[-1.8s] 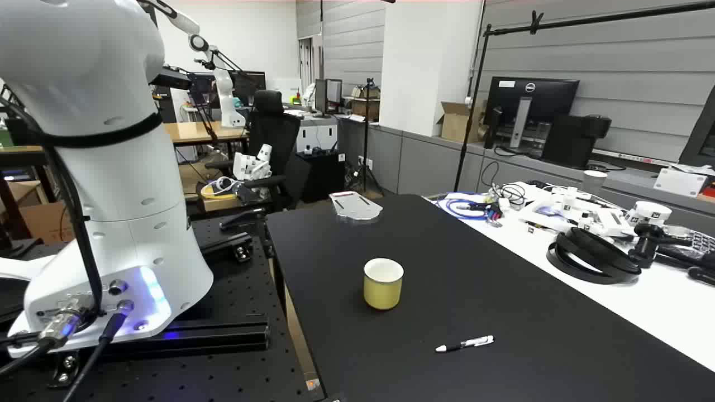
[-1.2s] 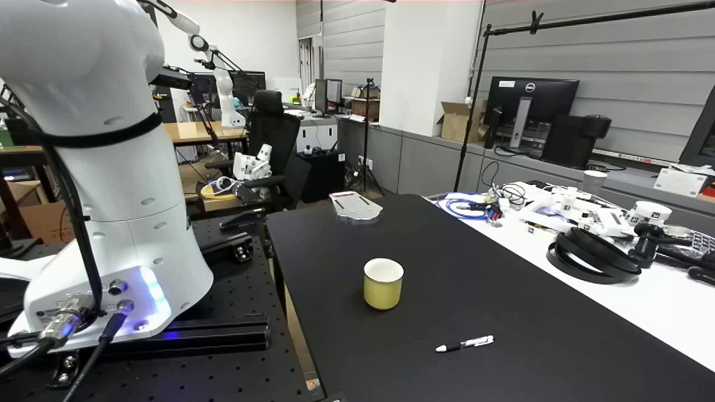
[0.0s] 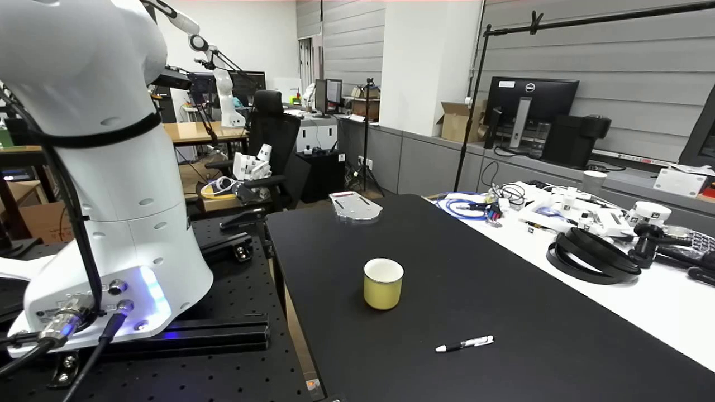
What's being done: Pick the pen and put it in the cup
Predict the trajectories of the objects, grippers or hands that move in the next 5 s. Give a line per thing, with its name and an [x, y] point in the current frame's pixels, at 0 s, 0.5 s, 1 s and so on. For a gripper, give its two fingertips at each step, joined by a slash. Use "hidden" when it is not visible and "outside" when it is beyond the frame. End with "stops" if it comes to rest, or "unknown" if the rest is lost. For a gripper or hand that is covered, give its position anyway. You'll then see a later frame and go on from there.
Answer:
gripper: outside outside/[601, 24] outside/[614, 26] [613, 83]/[549, 80] [527, 186]/[486, 168] [509, 216]/[472, 196] [509, 216]/[473, 195] [502, 227]/[466, 206] [495, 270]/[464, 243] [492, 304]/[467, 272] [489, 329]/[465, 294]

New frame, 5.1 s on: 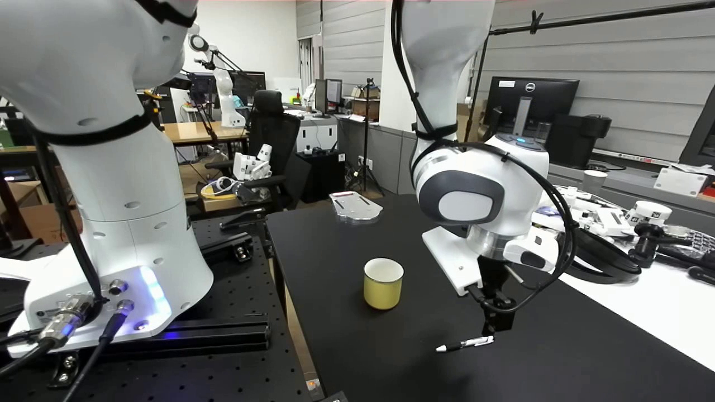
black and white pen: [465, 344] [465, 344] [465, 344] [465, 344] [465, 345] [483, 347] [499, 340] [504, 313] [489, 279] [455, 252] [417, 228]
gripper: [489, 332]/[465, 297] [484, 346]/[459, 312] [476, 353]/[451, 319] [470, 358]/[449, 329] [470, 352]/[461, 340] [484, 355]/[480, 350] [502, 344]/[499, 339] [506, 316]/[503, 312] [494, 279]/[492, 275] [454, 257]/[452, 254] [414, 230]/[413, 227]

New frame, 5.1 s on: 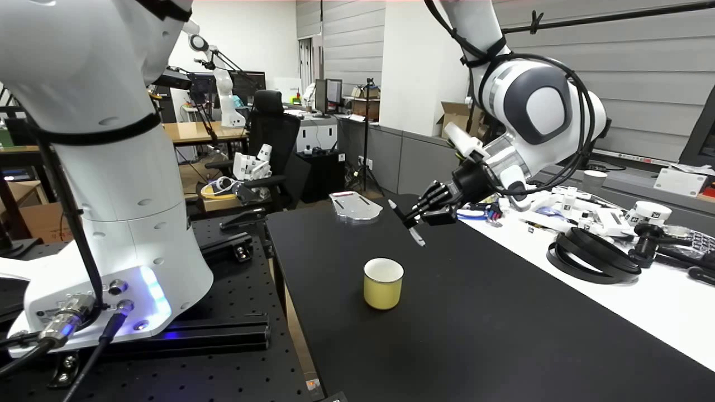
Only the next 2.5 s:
black and white pen: [407, 222] [388, 222] [375, 226] [371, 239] [372, 257] [378, 275]
gripper: [407, 226]/[406, 223] [387, 224]/[387, 221] [373, 229]/[373, 226] [365, 239]/[365, 236] [372, 258]/[372, 254] [375, 263]/[377, 251]

